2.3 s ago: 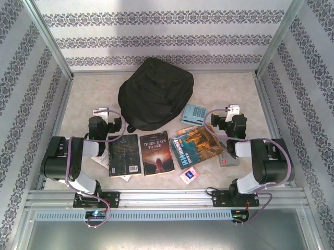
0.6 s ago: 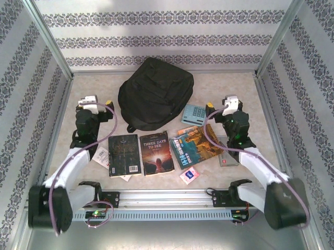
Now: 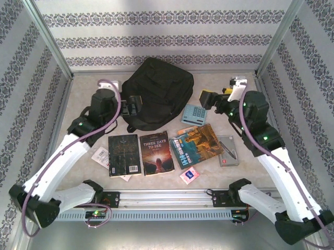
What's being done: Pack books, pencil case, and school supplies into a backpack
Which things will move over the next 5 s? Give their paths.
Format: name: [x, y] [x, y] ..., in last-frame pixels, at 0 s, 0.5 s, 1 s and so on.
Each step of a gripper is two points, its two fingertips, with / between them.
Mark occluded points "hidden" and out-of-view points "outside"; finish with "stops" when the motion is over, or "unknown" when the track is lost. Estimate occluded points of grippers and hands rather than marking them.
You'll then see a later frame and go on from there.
left gripper: [131, 113]/[131, 97] [161, 108]/[160, 96] [173, 107]/[173, 96] [176, 110]/[176, 99] [175, 111]/[176, 101] [174, 111]/[175, 103] [169, 112]/[169, 108] [164, 113]/[164, 110] [159, 114]/[160, 112] [154, 115]/[155, 113] [146, 115]/[147, 111]
right gripper: [204, 91]/[226, 89] [200, 96]/[212, 102] [203, 99]/[213, 107] [204, 101]/[213, 109] [205, 103]/[213, 111] [204, 103]/[212, 111] [198, 106]/[206, 114] [186, 107]/[192, 114] [173, 108]/[178, 114] [173, 107]/[176, 111] [180, 103]/[183, 107]

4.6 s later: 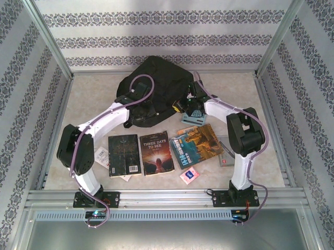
black backpack: [156, 92] [161, 92] [167, 92] [169, 92] [170, 92] [170, 92] [170, 92] [170, 93] stops
left gripper: [153, 115]/[154, 113] [144, 115]/[146, 110] [135, 114]/[137, 107] [138, 112]/[138, 101] [157, 112]/[157, 102] [170, 112]/[170, 103] [175, 113]/[175, 105] [176, 116]/[177, 108] [176, 119]/[177, 111] [176, 121]/[177, 114] [174, 123]/[176, 116]
right gripper: [173, 106]/[177, 110] [182, 102]/[185, 106] [190, 98]/[193, 102] [191, 97]/[195, 101] [186, 101]/[193, 106] [183, 104]/[191, 110] [182, 108]/[189, 113] stops

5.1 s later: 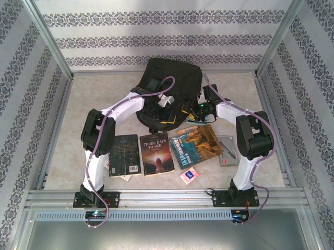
black backpack: [169, 95] [169, 95] [169, 95] [169, 95] [171, 95] [172, 94] [165, 93] [151, 93] [154, 92] stops
left gripper: [174, 123]/[176, 116] [174, 124]/[176, 118] [174, 124]/[176, 118] [174, 122]/[176, 115] [171, 120]/[173, 113] [162, 119]/[163, 111] [159, 119]/[159, 112] [165, 115]/[166, 109] [172, 111]/[172, 106] [170, 113]/[170, 108] [168, 114]/[167, 110]
right gripper: [182, 110]/[188, 115] [182, 110]/[188, 115] [183, 106]/[191, 113] [178, 111]/[185, 118] [184, 114]/[187, 117] [188, 112]/[191, 115] [184, 106]/[188, 108] [177, 96]/[184, 99] [185, 94]/[195, 100] [183, 100]/[190, 105] [181, 107]/[185, 110]

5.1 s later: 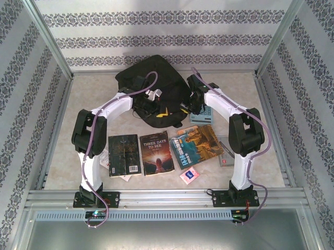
light blue calculator: [201, 115] [204, 114] [205, 114] [205, 114] [205, 114] [206, 115] stops
left gripper: [168, 115]/[167, 110] [158, 116]/[157, 112] [153, 111]/[152, 107] [158, 112]/[157, 108] [161, 113]/[159, 109] [159, 112]/[158, 109] [150, 108]/[149, 104] [146, 109]/[144, 105] [141, 111]/[140, 105] [156, 113]/[156, 104] [180, 116]/[184, 106]
right gripper: [181, 108]/[184, 111] [185, 105]/[188, 107] [187, 101]/[190, 103] [171, 107]/[183, 117] [168, 110]/[179, 119] [171, 112]/[176, 116] [173, 113]/[178, 117] [173, 109]/[183, 117] [181, 101]/[192, 109] [186, 104]/[196, 112] [197, 103]/[206, 113]

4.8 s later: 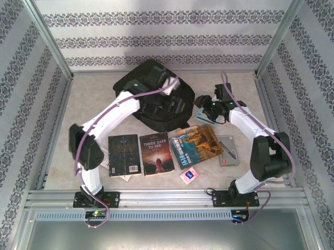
left gripper: [179, 114]/[183, 103] [181, 120]/[185, 110] [180, 121]/[184, 112] [175, 116]/[178, 109] [174, 115]/[176, 110] [173, 115]/[175, 109] [173, 112]/[174, 107] [173, 111]/[175, 106] [173, 112]/[175, 107] [172, 109]/[173, 104] [171, 102]/[172, 96]
right gripper: [195, 103]/[204, 112] [201, 104]/[209, 115] [201, 106]/[210, 117] [199, 107]/[208, 117] [182, 106]/[192, 116] [183, 108]/[187, 113] [183, 110]/[187, 114] [183, 111]/[187, 115] [183, 111]/[187, 115] [183, 111]/[188, 115] [180, 106]/[185, 110]

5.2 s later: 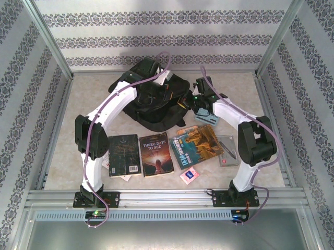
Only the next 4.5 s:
left gripper: [170, 99]/[172, 93] [170, 98]/[171, 93] [171, 98]/[173, 92] [171, 99]/[173, 92] [170, 100]/[172, 94] [169, 102]/[171, 96] [168, 100]/[170, 94] [168, 99]/[170, 93] [165, 94]/[166, 88] [153, 85]/[153, 79]
right gripper: [178, 103]/[184, 107] [177, 102]/[184, 108] [175, 99]/[180, 103] [173, 96]/[177, 100] [172, 94]/[176, 98] [171, 92]/[174, 96] [173, 93]/[178, 98] [176, 94]/[181, 99] [182, 93]/[189, 100] [184, 118]/[189, 115]

